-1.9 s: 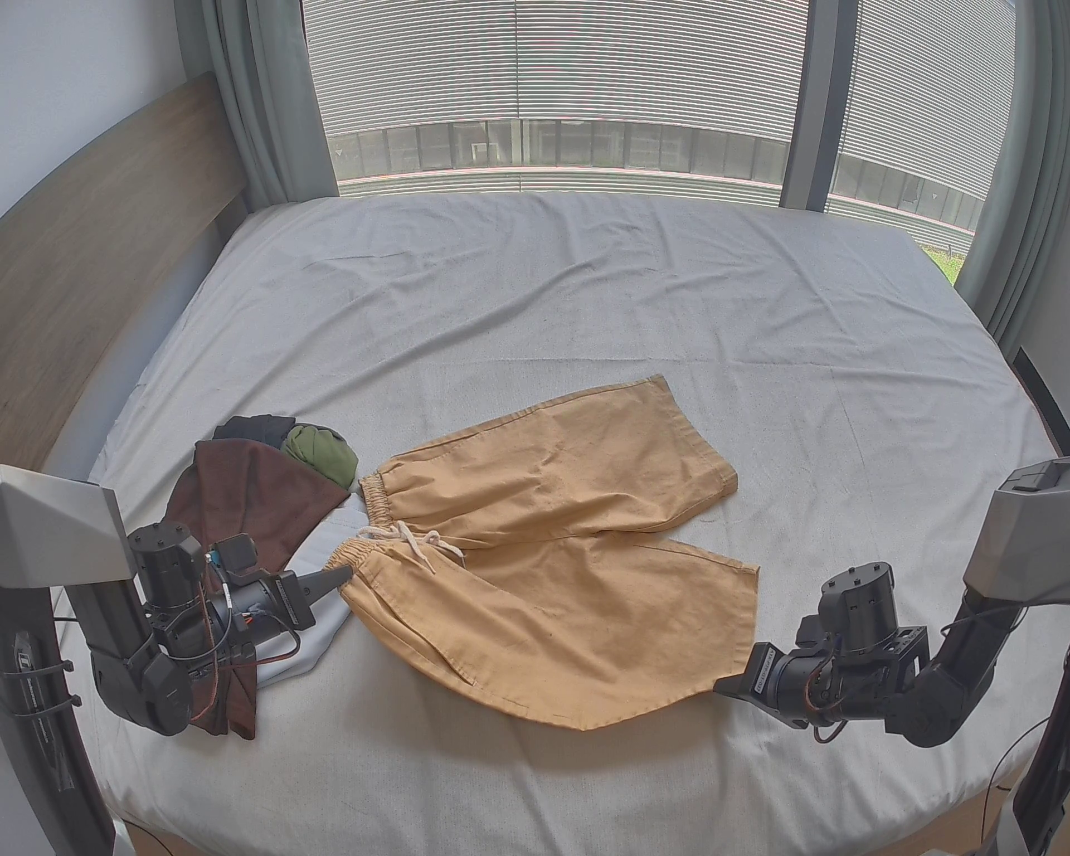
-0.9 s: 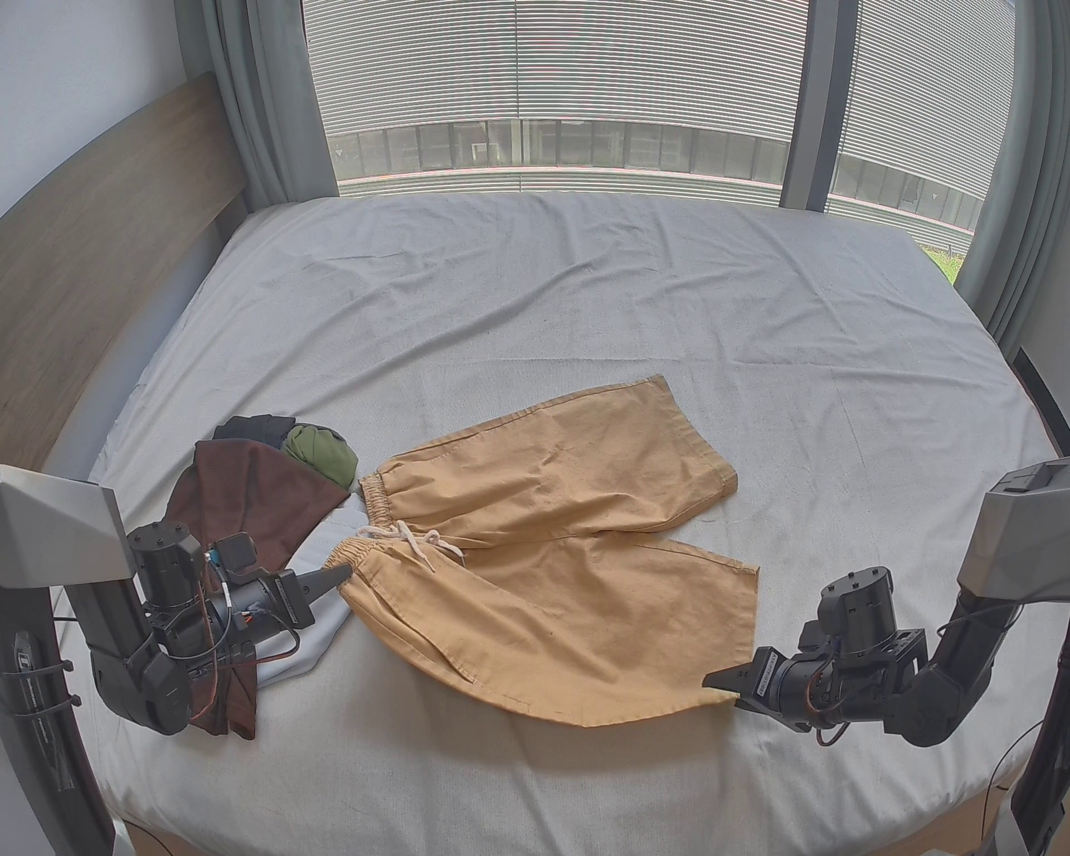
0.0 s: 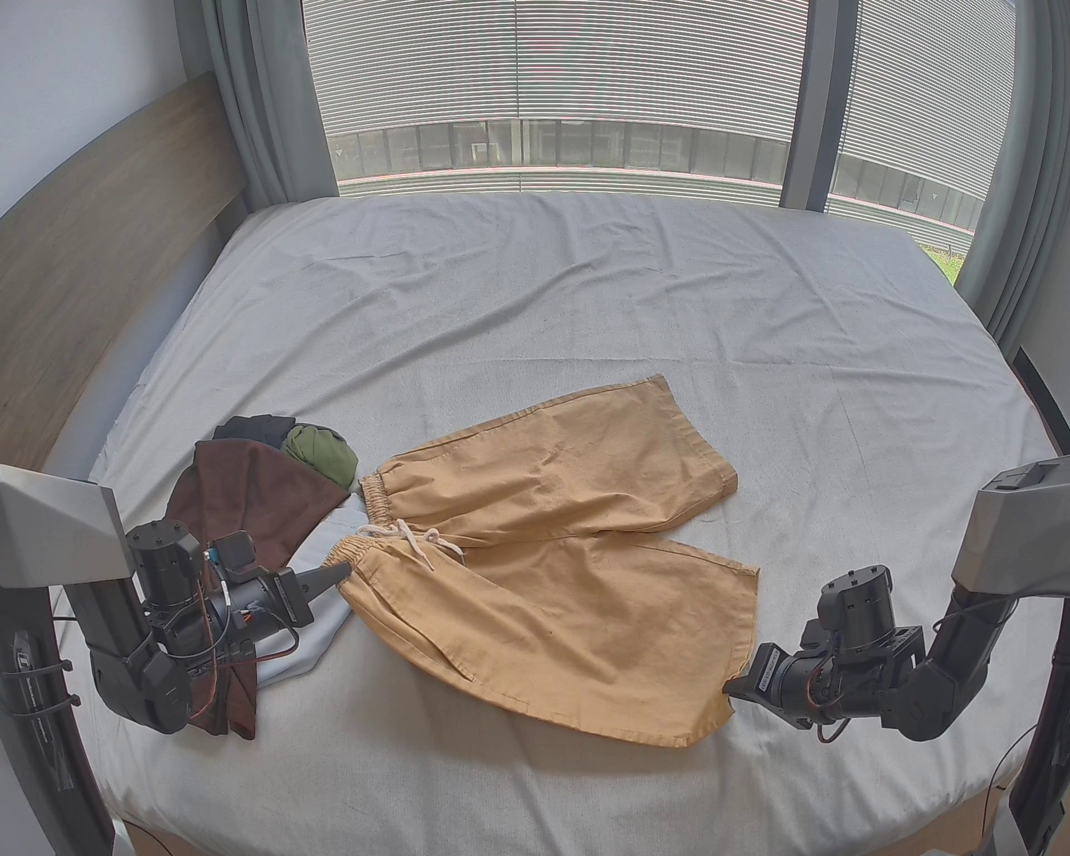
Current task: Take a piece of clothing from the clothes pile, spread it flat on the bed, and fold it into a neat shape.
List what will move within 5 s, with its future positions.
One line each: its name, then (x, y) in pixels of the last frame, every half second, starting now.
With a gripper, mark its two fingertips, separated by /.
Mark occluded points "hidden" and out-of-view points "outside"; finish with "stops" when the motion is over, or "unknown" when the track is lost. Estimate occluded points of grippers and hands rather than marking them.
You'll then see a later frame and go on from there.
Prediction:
robot's left gripper: (341, 565)/(345, 564) (341, 563)/(344, 563) (341, 545)/(345, 544) (342, 530)/(345, 530) (341, 534)/(344, 533) (341, 535)/(344, 534) (340, 534)/(343, 533) (340, 535)/(343, 534) (342, 536)/(346, 535) (345, 538)/(348, 537) (355, 535)/(359, 534)
robot's right gripper: (725, 682)/(728, 684) (729, 680)/(731, 681) (754, 612)/(756, 614) (764, 591)/(766, 593) (716, 691)/(745, 698) (679, 729)/(747, 741) (658, 720)/(727, 734) (696, 727)/(699, 728) (710, 702)/(714, 703) (730, 643)/(732, 645) (743, 595)/(745, 597)

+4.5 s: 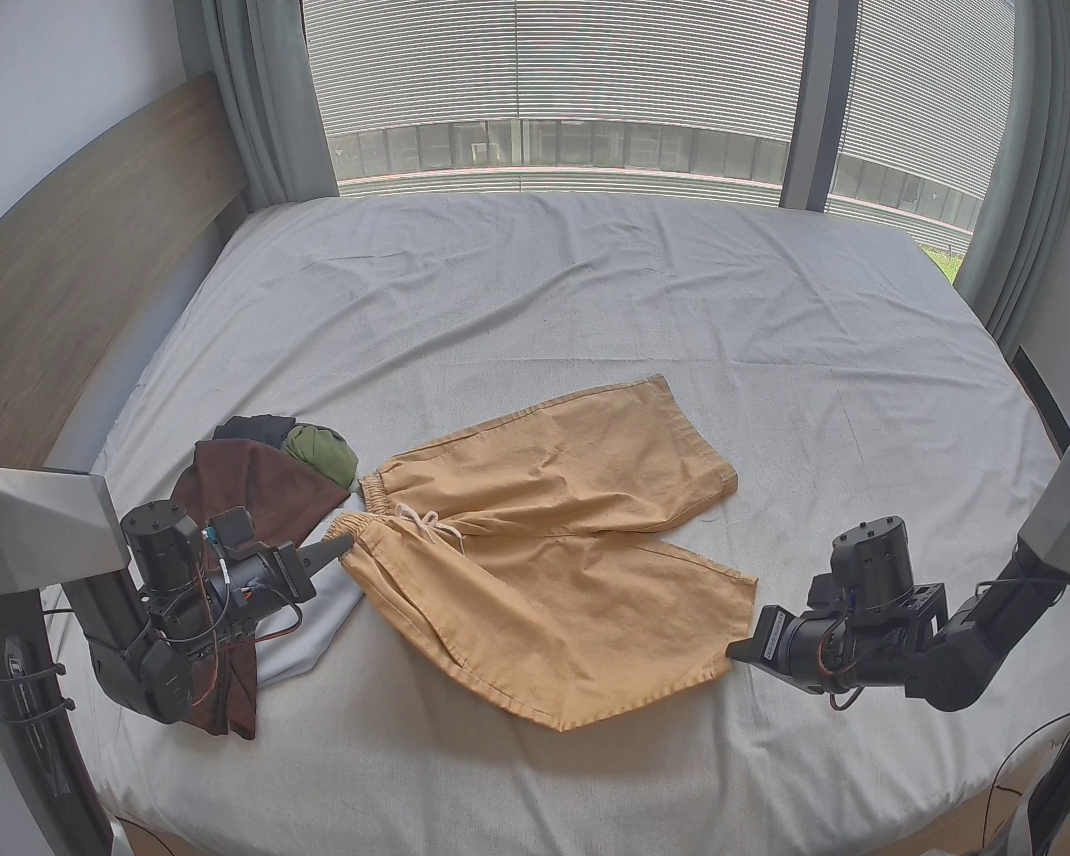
robot's right gripper: (728, 647)/(731, 648) (742, 596)/(744, 598) (746, 629)/(748, 630) (762, 619)/(804, 624) (728, 703)/(764, 693) (696, 720)/(735, 708) (692, 723)/(741, 708) (679, 732)/(729, 715) (672, 737)/(723, 721) (697, 731)/(700, 730) (708, 723)/(711, 723)

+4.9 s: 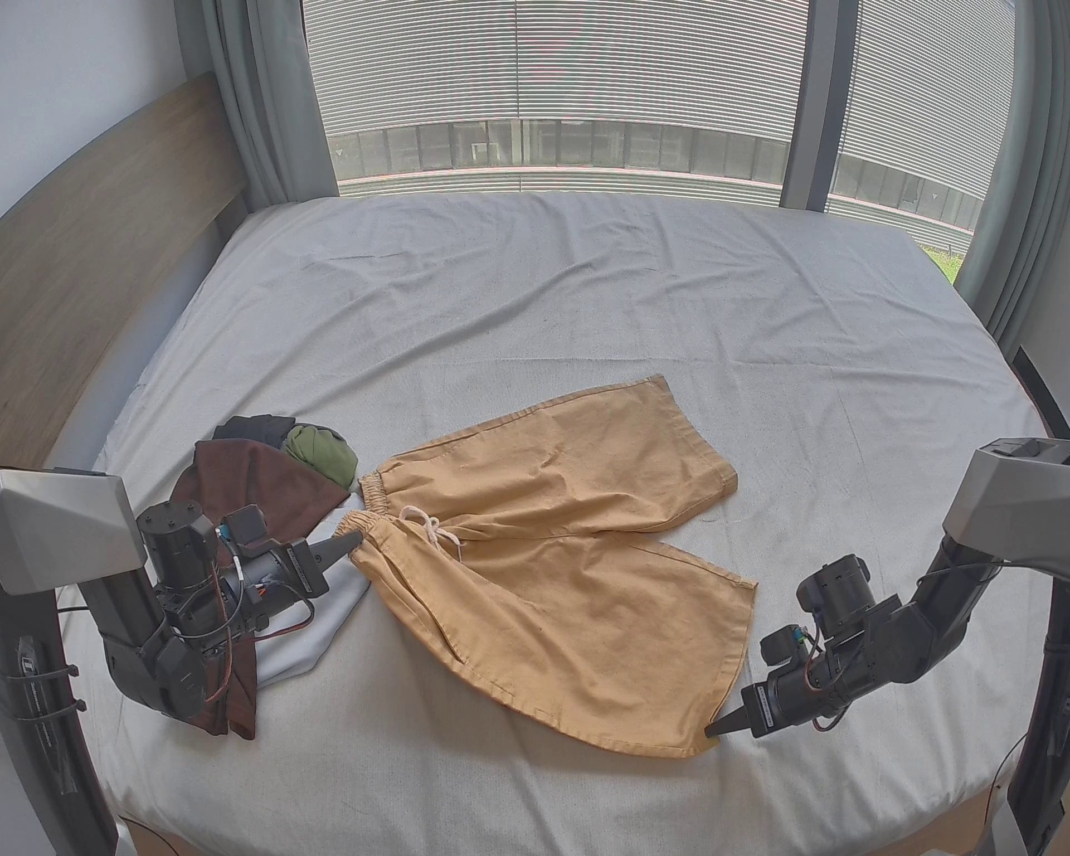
tan shorts: (573, 558) (568, 550) (562, 537) (561, 521) (561, 507) (564, 496) (567, 485) (568, 477) stops
robot's left gripper: (353, 534)/(357, 533) (354, 534)/(357, 533) (351, 526)/(354, 525) (351, 524)/(354, 523) (346, 504)/(349, 503) (344, 493)/(347, 491) (340, 482)/(343, 480) (343, 471)/(347, 469) (347, 479)/(350, 477) stops
robot's right gripper: (707, 728)/(709, 727) (736, 667)/(738, 667) (751, 582)/(752, 582) (752, 516)/(753, 517) (755, 449)/(756, 451) (764, 383)/(765, 386) (761, 365)/(762, 368) (747, 355)/(749, 358) (748, 334)/(750, 337) (735, 327)/(736, 329) (715, 334)/(717, 336)

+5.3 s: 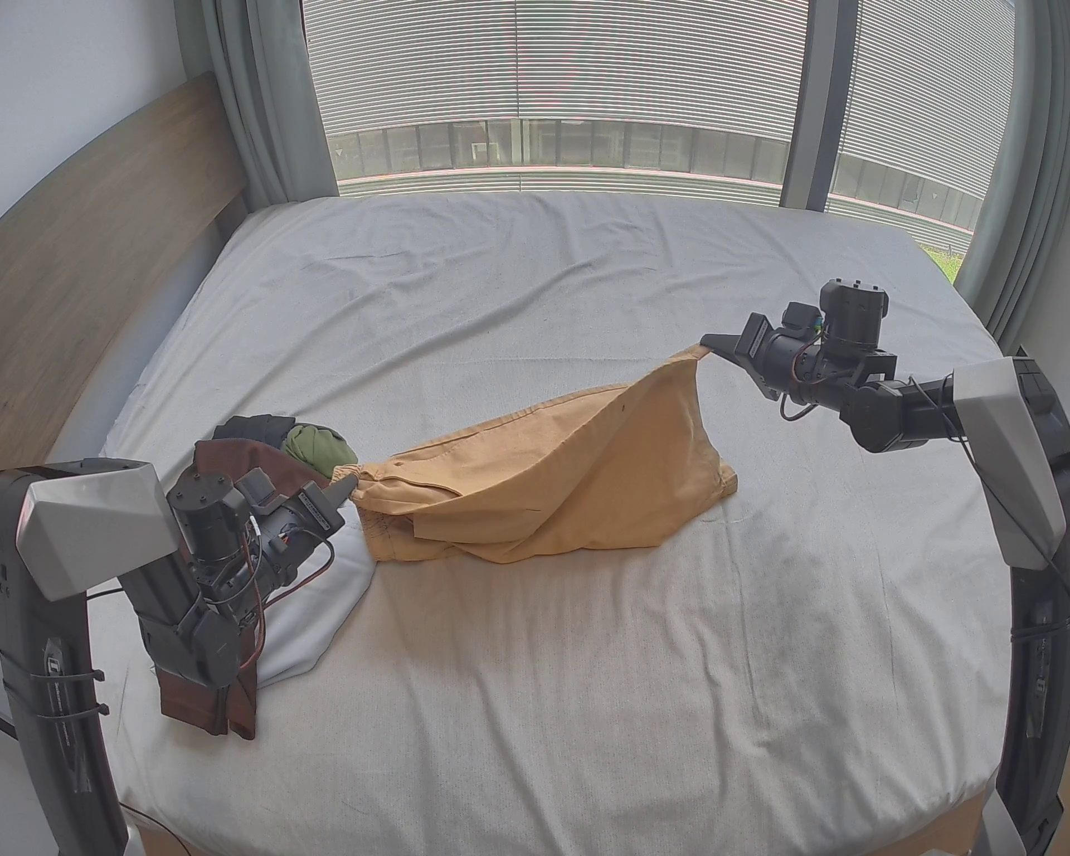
robot's left gripper: (349, 480)/(352, 478) (338, 492)/(369, 469) (318, 478)/(359, 444) (310, 468)/(350, 433) (313, 469)/(354, 434) (313, 467)/(354, 432) stops
robot's right gripper: (705, 337)/(706, 339) (698, 340)/(704, 346) (684, 320)/(719, 359) (687, 370)/(724, 408) (683, 426)/(723, 456) (683, 445)/(725, 473) (679, 461)/(721, 488) (681, 470)/(723, 496) (675, 462)/(714, 485) (707, 459)/(710, 461) (733, 457)/(736, 458)

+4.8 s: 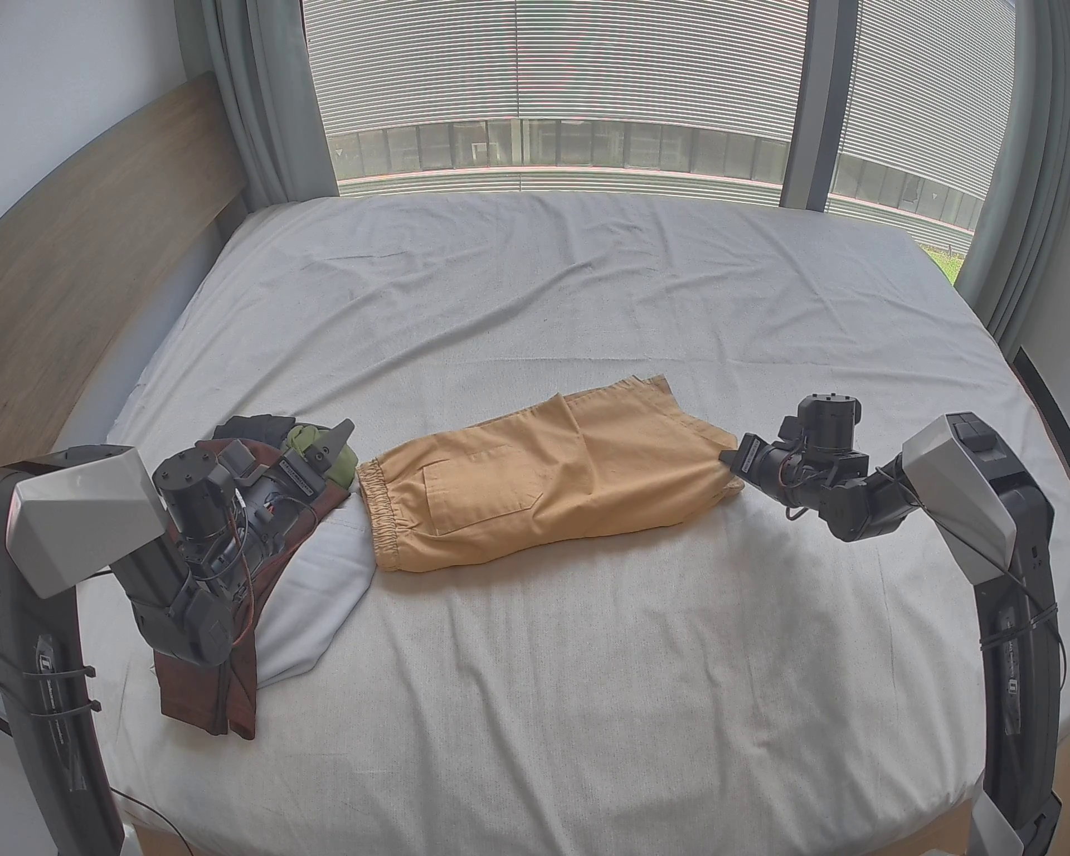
tan shorts: (553, 475) (556, 477) (557, 479) (557, 480) (557, 480) (557, 480) (561, 484) (575, 498) (604, 528) (624, 559) (632, 578)
robot's left gripper: (308, 460)/(349, 425) (308, 462)/(348, 426) (308, 462)/(348, 426) (308, 461)/(349, 425) (306, 460)/(346, 424) (305, 460)/(346, 424) (305, 463)/(346, 427) (304, 463)/(344, 427) (302, 463)/(342, 428) (302, 462)/(342, 427) (324, 488)/(365, 456)
robot's right gripper: (725, 452)/(728, 454) (737, 465)/(740, 467) (722, 458)/(760, 478) (703, 482)/(749, 509) (664, 483)/(710, 511) (629, 478)/(673, 509) (655, 497)/(658, 499) (683, 512)/(686, 513) (720, 553)/(723, 554) (741, 610)/(744, 610) (730, 630)/(757, 633)

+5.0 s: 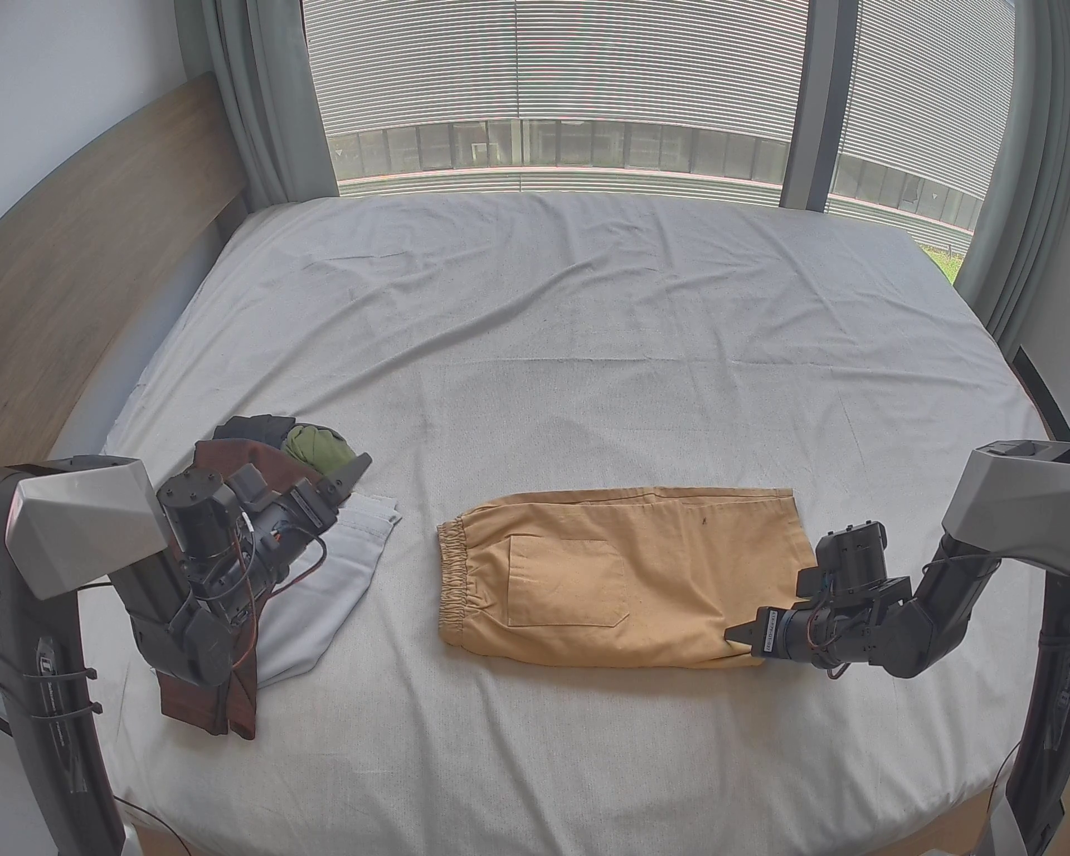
tan shorts: (632, 578) (634, 580) (634, 580) (634, 580) (634, 580) (634, 580) (625, 583) (613, 587) (602, 590) (578, 596) (551, 601)
robot's left gripper: (324, 488)/(365, 456) (364, 543)/(411, 523) (412, 599)/(462, 584) (425, 614)/(477, 602) (436, 620)/(488, 607) (451, 625)/(504, 612) (464, 593)/(512, 572) (474, 591)/(480, 588) (424, 579)/(430, 576) (398, 583)/(404, 580) (364, 584)/(370, 582)
robot's right gripper: (730, 630)/(757, 633) (681, 671)/(742, 666) (657, 680)/(715, 661) (723, 705)/(778, 689) (688, 661)/(737, 634) (670, 615)/(720, 592) (669, 616)/(719, 593) (674, 614)/(723, 593) (674, 625)/(724, 607) (670, 638)/(721, 620) (667, 646)/(717, 628)

